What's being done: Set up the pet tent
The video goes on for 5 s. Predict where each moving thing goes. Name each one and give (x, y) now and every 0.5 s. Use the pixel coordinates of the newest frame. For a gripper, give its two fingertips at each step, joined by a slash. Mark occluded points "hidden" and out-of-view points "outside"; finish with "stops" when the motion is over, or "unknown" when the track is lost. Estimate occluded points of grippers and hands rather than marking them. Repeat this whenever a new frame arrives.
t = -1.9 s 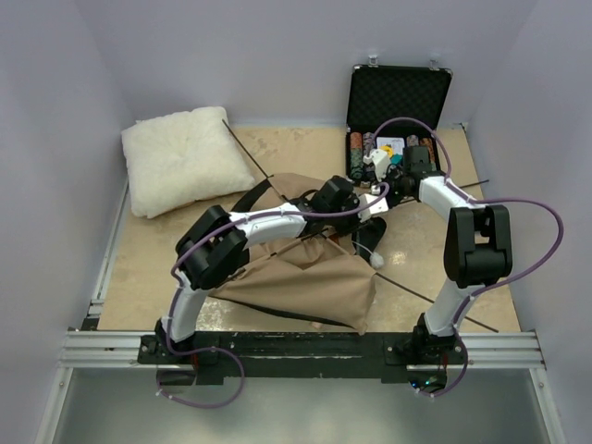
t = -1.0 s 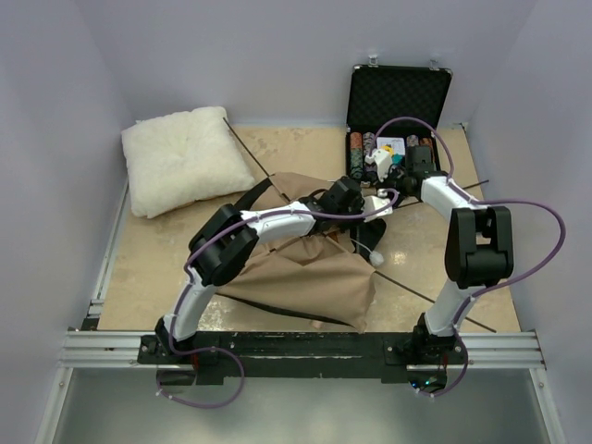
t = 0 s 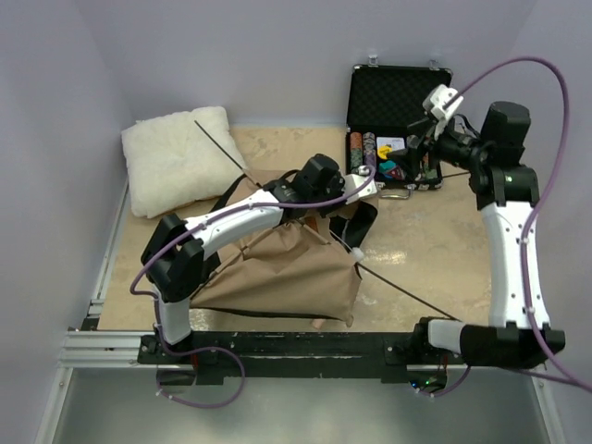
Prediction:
tan and black fabric pet tent with poles: (283, 248) (277, 233) (274, 219) (273, 217) (272, 220) (274, 213) (277, 209) (288, 196) (315, 175) (359, 170) (402, 164)
robot's left gripper: (340, 200)/(340, 201) (334, 175)/(334, 176) (337, 156)/(337, 156) (332, 152)/(332, 153) (325, 153)/(326, 154) (330, 144)/(330, 144) (329, 142)/(329, 143) (315, 157)/(316, 157) (315, 135)/(315, 135) (352, 122)/(352, 123) (399, 132)/(399, 132)
robot's right gripper: (388, 154)/(408, 129) (386, 192)/(410, 169) (382, 177)/(408, 156) (391, 149)/(417, 137) (390, 169)/(415, 162) (368, 162)/(383, 153) (363, 143)/(386, 140) (368, 135)/(368, 135) (384, 94)/(384, 94) (419, 55)/(419, 55) (475, 56)/(475, 56)

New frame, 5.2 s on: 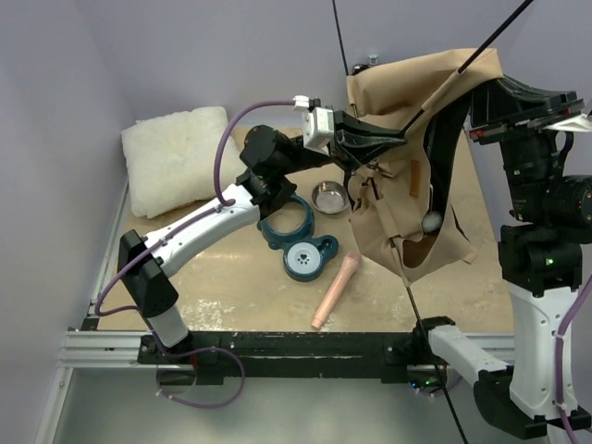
tan and black fabric pet tent with poles: (421, 162) (445, 174) (455, 186) (421, 196) (416, 200) (410, 210) (403, 219) (400, 224) (400, 226) (400, 230) (410, 239)
robot's left gripper: (405, 136)/(405, 137) (368, 170)/(370, 187) (283, 103)/(291, 139) (288, 66)/(291, 107) outside/(306, 57) outside/(303, 44) outside/(273, 35) outside/(253, 15) outside/(253, 20) (269, 25)/(269, 26) (306, 140)/(306, 140)
robot's right gripper: (484, 59)/(484, 59) (518, 71)/(518, 71) (460, 92)/(460, 92) (428, 112)/(428, 112) (406, 118)/(406, 118) (380, 139)/(380, 139) (362, 155)/(362, 155) (360, 165)/(360, 165) (357, 172)/(357, 172) (350, 182)/(350, 182) (347, 195)/(347, 195)

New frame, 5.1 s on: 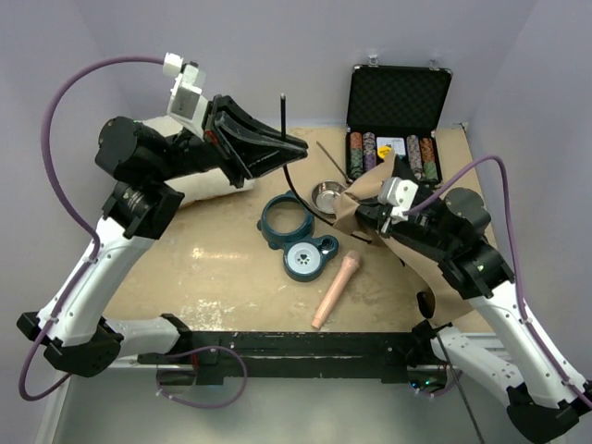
tan and black fabric pet tent with poles: (412, 241) (397, 247) (388, 252) (389, 252) (390, 252) (390, 252) (389, 252) (388, 253) (388, 252) (389, 254) (390, 257)
robot's left gripper: (307, 148)/(307, 149) (287, 202)/(287, 203) (277, 223)/(277, 224) (277, 226)/(277, 227) (278, 227)/(278, 228) (278, 228)/(278, 228) (279, 228)/(279, 228) (280, 229)/(280, 230) (278, 224)/(278, 225) (278, 226)/(278, 227) (280, 230)/(280, 231)
robot's right gripper: (346, 201)/(346, 201) (337, 240)/(339, 219) (338, 246)/(338, 224) (341, 252)/(341, 221) (335, 250)/(330, 231) (328, 242)/(327, 236) (324, 241)/(321, 225) (308, 225)/(308, 225) (327, 238)/(324, 204) (323, 242)/(321, 220) (314, 235)/(314, 235)

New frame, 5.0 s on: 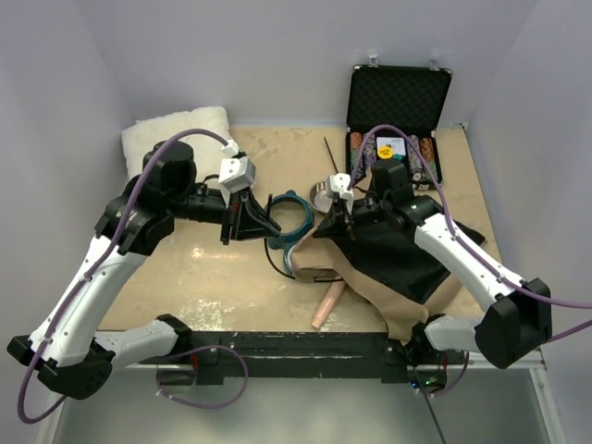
pink microphone-shaped stick: (337, 289) (326, 284) (324, 283) (322, 282) (321, 282) (320, 283) (320, 284) (319, 285) (317, 287) stops
robot's left gripper: (281, 232)/(281, 232) (291, 243)/(291, 244) (290, 252)/(290, 252) (291, 258)/(291, 258) (290, 264)/(290, 264) (293, 266)/(293, 267) (293, 267)/(293, 267) (295, 266)/(295, 266) (294, 268)/(293, 268) (294, 266)/(294, 266) (297, 253)/(296, 254)
robot's right gripper: (313, 234)/(313, 234) (303, 233)/(303, 233) (297, 227)/(297, 227) (295, 220)/(295, 220) (293, 214)/(293, 214) (293, 210)/(293, 210) (293, 208)/(293, 208) (294, 209)/(294, 209) (295, 212)/(295, 212) stops

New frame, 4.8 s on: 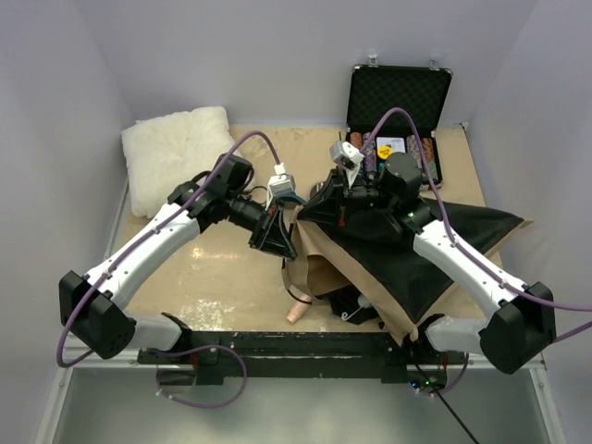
tan and black fabric pet tent with poles: (395, 255) (392, 253) (384, 237) (375, 221) (372, 211) (371, 212) (362, 212) (342, 209) (337, 211) stops
pink microphone-shaped stick: (314, 289) (314, 289) (308, 289) (302, 290) (297, 292) (297, 292) (295, 294) (290, 297) stops
teal double pet bowl holder: (297, 236) (297, 236) (289, 233) (281, 230) (277, 228) (275, 228) (270, 227) (260, 227) stops
robot's left gripper: (296, 258)/(296, 259) (296, 245)/(296, 246) (276, 202)/(283, 225) (282, 215)/(285, 247) (331, 238)/(333, 269) (342, 260)/(345, 282) (345, 275)/(345, 275) (313, 256)/(313, 256) (305, 265)/(305, 265) stops
robot's right gripper: (295, 214)/(295, 214) (294, 207)/(294, 207) (301, 176)/(301, 176) (326, 134)/(326, 134) (337, 120)/(337, 120) (338, 124)/(338, 124) (335, 133)/(355, 125) (364, 200)/(376, 157) (369, 267)/(365, 229) (348, 276)/(335, 243) (330, 264)/(328, 260)

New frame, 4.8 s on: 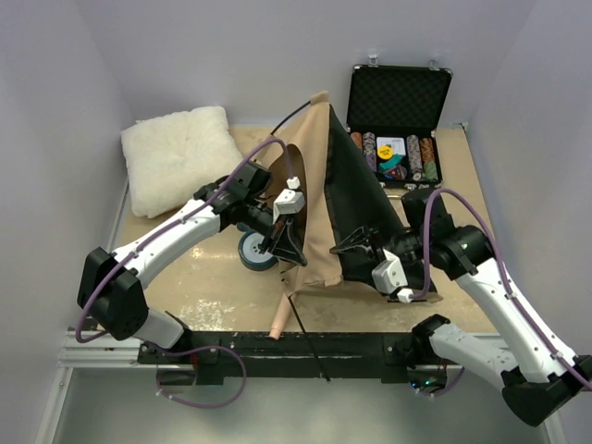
tan and black fabric pet tent with poles: (338, 210) (335, 205) (331, 205) (328, 198) (328, 188) (324, 187) (327, 185) (323, 189) (315, 195) stops
pink microphone-shaped stick: (290, 297) (290, 297) (290, 297) (290, 297) (290, 297) (290, 297) (290, 297) (277, 304) (269, 313) stops
teal double pet bowl holder: (260, 227) (260, 227) (260, 227) (260, 227) (260, 227) (260, 227) (260, 227) (253, 230) (244, 235) stops
robot's left gripper: (307, 262)/(307, 262) (307, 253)/(306, 256) (269, 195)/(266, 226) (284, 239)/(265, 274) (290, 286)/(275, 304) (293, 287)/(293, 288) (295, 261)/(295, 261) (287, 254)/(287, 254) (289, 245)/(289, 245) (291, 240)/(291, 240) (293, 241)/(293, 241)
robot's right gripper: (339, 273)/(330, 253) (327, 255)/(327, 255) (332, 244)/(332, 244) (320, 218)/(320, 218) (317, 208)/(317, 208) (316, 207)/(316, 207) (314, 213)/(314, 213) (319, 212)/(319, 212) (318, 215)/(318, 215) stops

